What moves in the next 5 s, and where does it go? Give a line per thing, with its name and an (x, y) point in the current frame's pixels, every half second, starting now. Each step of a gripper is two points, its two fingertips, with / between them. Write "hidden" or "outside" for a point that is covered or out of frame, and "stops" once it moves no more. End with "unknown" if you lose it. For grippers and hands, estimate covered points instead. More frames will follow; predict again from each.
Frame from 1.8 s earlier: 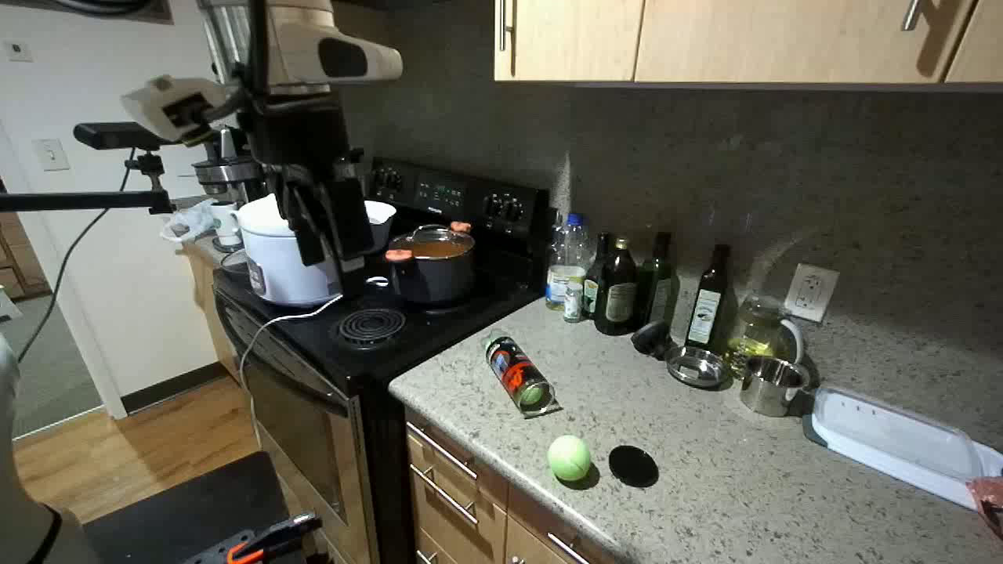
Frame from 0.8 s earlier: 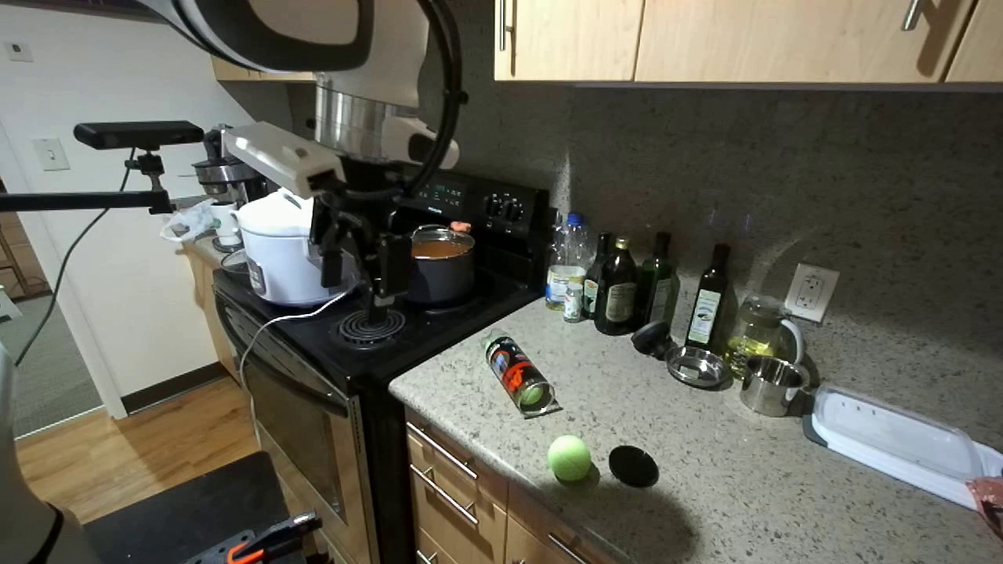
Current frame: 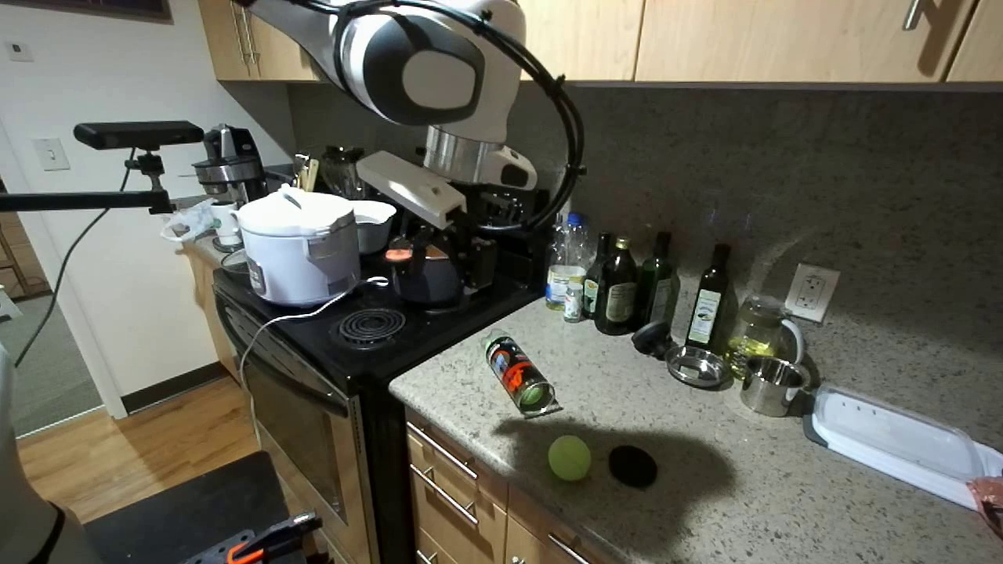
gripper: (462, 303)/(419, 273) (492, 306)/(460, 270) (503, 335)/(475, 298) (508, 360)/(485, 320) (516, 380)/(493, 338) (523, 390)/(500, 348) (525, 390)/(501, 347) (523, 391)/(502, 348) (529, 391)/(510, 348) (541, 395)/(523, 352) (541, 396)/(525, 352)

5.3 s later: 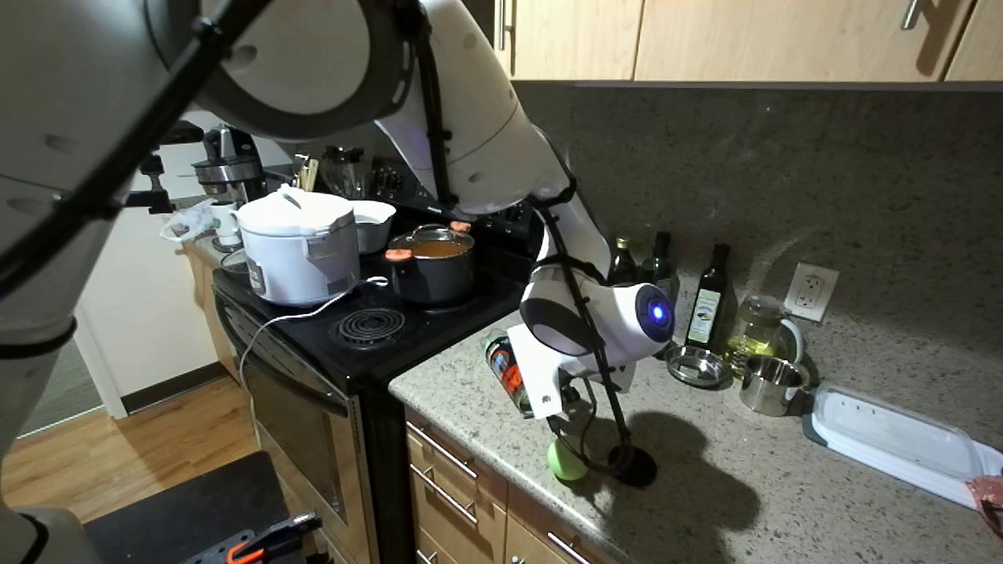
tennis ball can: (519, 374) (519, 374) (519, 374) (515, 370) (517, 364) (520, 357) (522, 348) (513, 342) (516, 345) (524, 346) (535, 350)
gripper: (542, 396)/(526, 352) (543, 397)/(527, 353) (538, 390)/(527, 357) (533, 378)/(530, 369) (531, 362)/(530, 360) (528, 343)/(527, 341) (531, 331)/(530, 329) (523, 316)/(522, 314) (523, 311)/(521, 309) (527, 303)/(526, 302) (531, 303)/(530, 302)

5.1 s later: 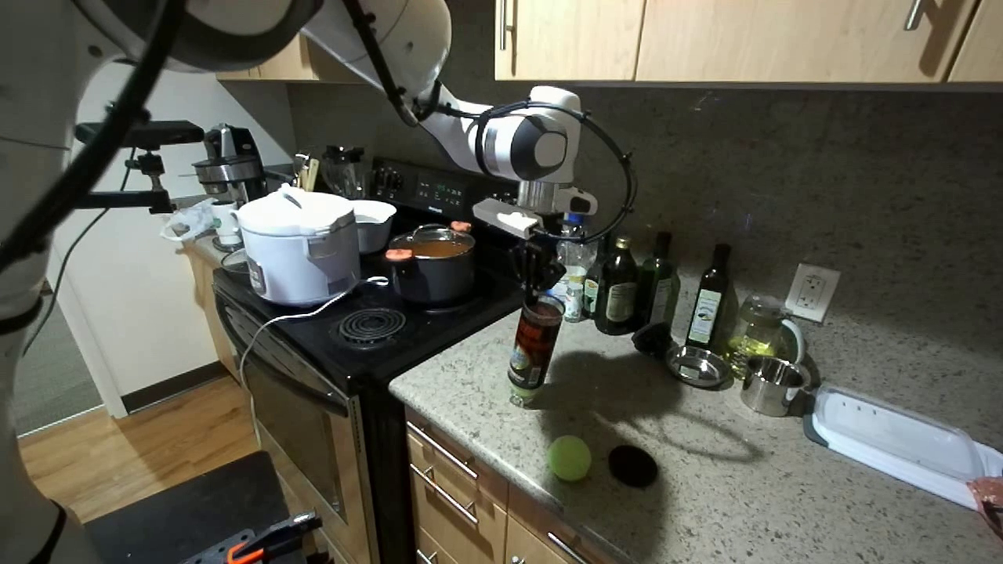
gripper: (532, 304)/(530, 303) (541, 307)/(540, 306) (546, 306)/(544, 305) (553, 307)/(538, 301) (558, 301)/(534, 292) (558, 283)/(529, 271) (557, 267)/(530, 253) (542, 267)/(516, 245) (519, 276)/(494, 250) (504, 296)/(481, 266) (506, 325)/(485, 292)

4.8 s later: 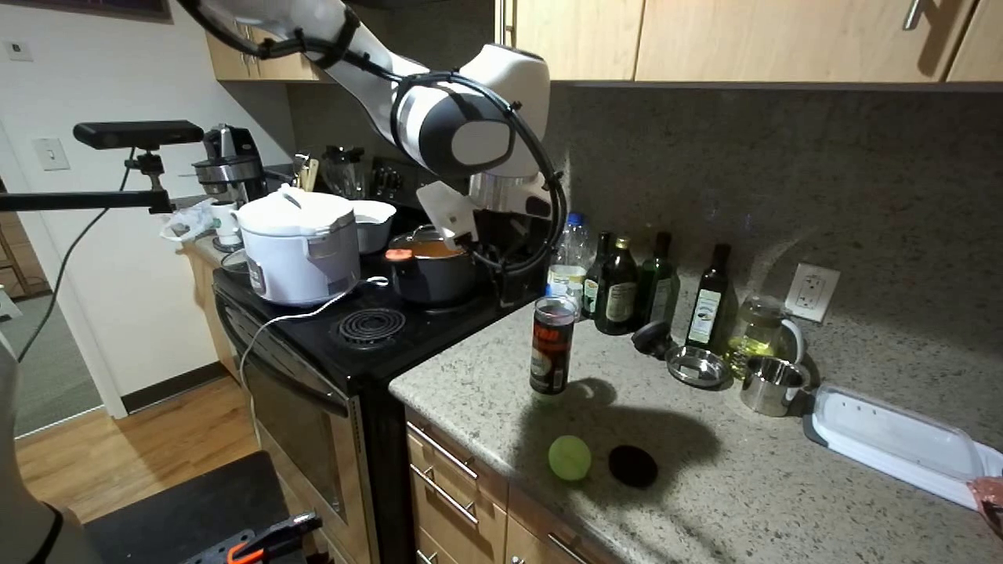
gripper: (503, 312)/(481, 280) (510, 347)/(490, 315) (526, 375)/(509, 340) (555, 394)/(539, 357) (568, 411)/(555, 373) (559, 433)/(548, 394) (556, 452)/(547, 411) (571, 465)/(561, 423) (580, 473)/(570, 431) (576, 474)/(568, 434) (568, 467)/(563, 435)

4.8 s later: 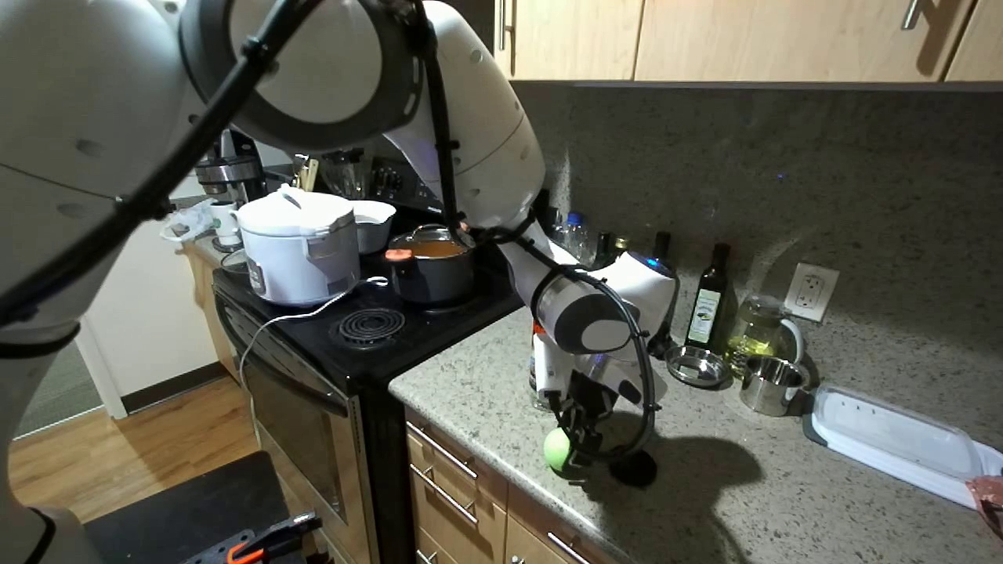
green tennis ball: (564, 450) (565, 435) (567, 421) (573, 396) (581, 365) (581, 331) (576, 306) (564, 289) (556, 284) (554, 284) (561, 288)
gripper: (570, 469)/(564, 430) (567, 465)/(563, 436) (570, 449)/(565, 421) (578, 416)/(571, 389) (589, 383)/(580, 359) (593, 345)/(580, 324) (588, 317)/(574, 300) (578, 298)/(563, 283) (563, 290)/(548, 276) (565, 295)/(550, 280) (572, 298)/(556, 284)

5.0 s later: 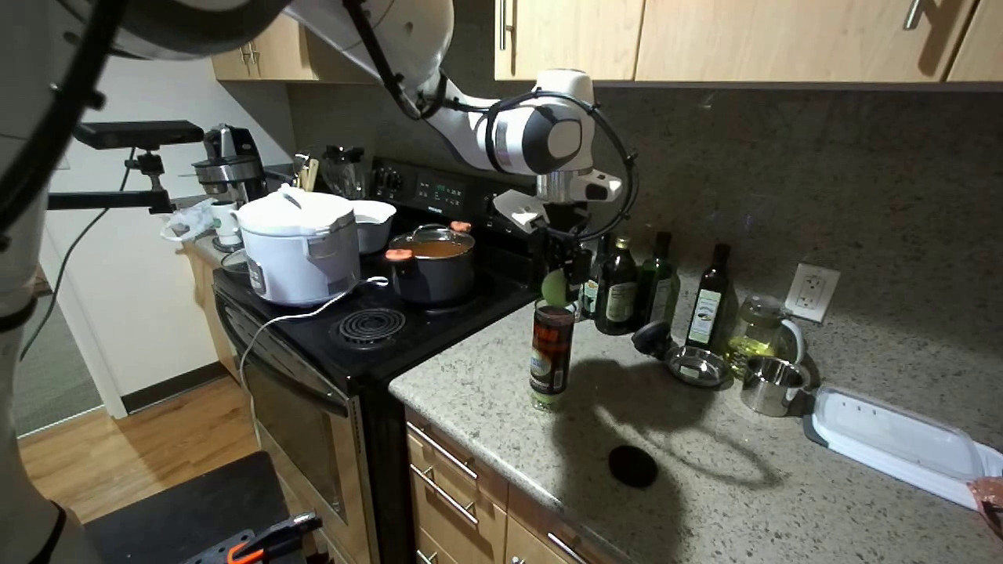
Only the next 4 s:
green tennis ball: (561, 288) (558, 294) (555, 298) (553, 299) (554, 299) (554, 298) (555, 298) (554, 308) (554, 322)

